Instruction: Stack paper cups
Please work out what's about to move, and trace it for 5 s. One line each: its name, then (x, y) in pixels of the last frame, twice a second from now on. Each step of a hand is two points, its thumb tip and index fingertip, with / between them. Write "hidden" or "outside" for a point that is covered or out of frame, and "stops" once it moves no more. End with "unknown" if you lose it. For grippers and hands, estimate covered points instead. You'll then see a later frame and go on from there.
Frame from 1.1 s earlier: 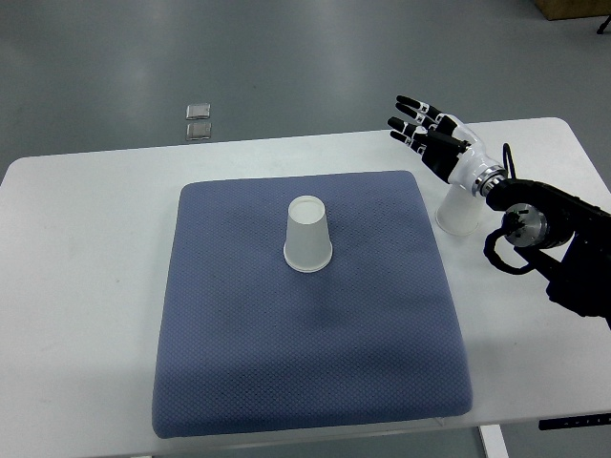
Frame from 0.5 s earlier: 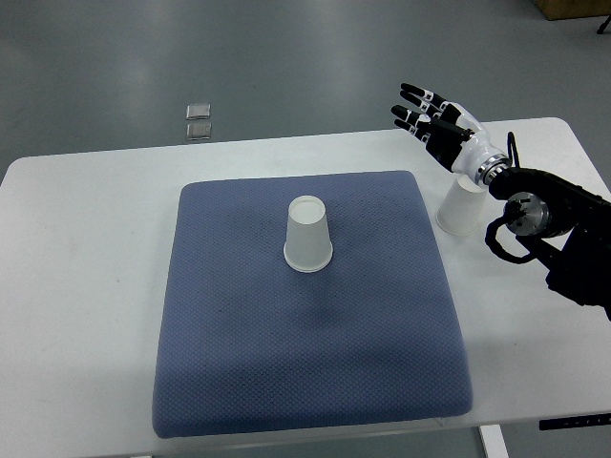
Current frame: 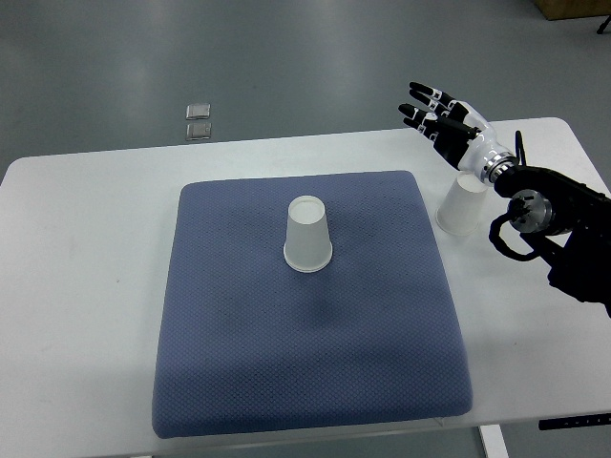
white paper cup: (462, 203) (462, 203) (462, 203) (462, 203) (462, 203) (462, 203) (463, 204) (466, 204) (458, 171) (414, 124) (323, 136)
black and white robot hand: (400, 108)/(411, 85) (405, 105)/(415, 82) (403, 97)/(414, 73) (411, 144)/(409, 107) (435, 178)/(420, 140) (459, 202)/(439, 166) (475, 208)/(452, 175) (480, 207)/(459, 177) (471, 173)/(453, 144) (430, 124)/(409, 93) (342, 131)/(310, 101)

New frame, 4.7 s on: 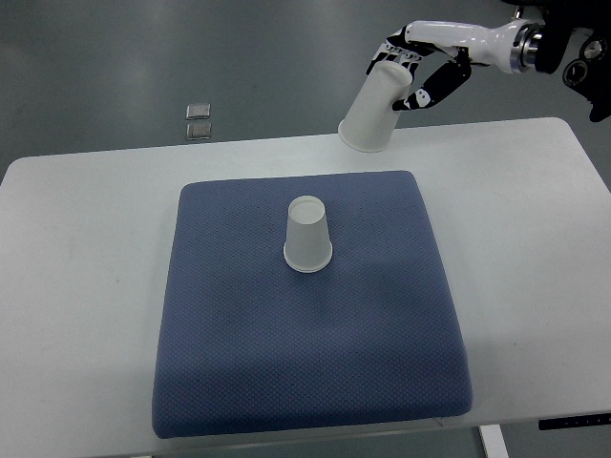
white paper cup: (374, 108) (288, 155) (299, 173) (308, 182) (307, 186) (308, 192) (310, 199) (310, 198) (311, 200) (309, 217) (307, 232)
black and white robot hand: (393, 106)/(368, 74) (308, 148)/(272, 119) (316, 167)/(281, 142) (325, 177)/(290, 153) (323, 181)/(289, 157) (324, 187)/(290, 163) (326, 194)/(292, 172) (333, 195)/(294, 170) (335, 193)/(295, 167) (343, 161)/(313, 125) (363, 132)/(347, 91)

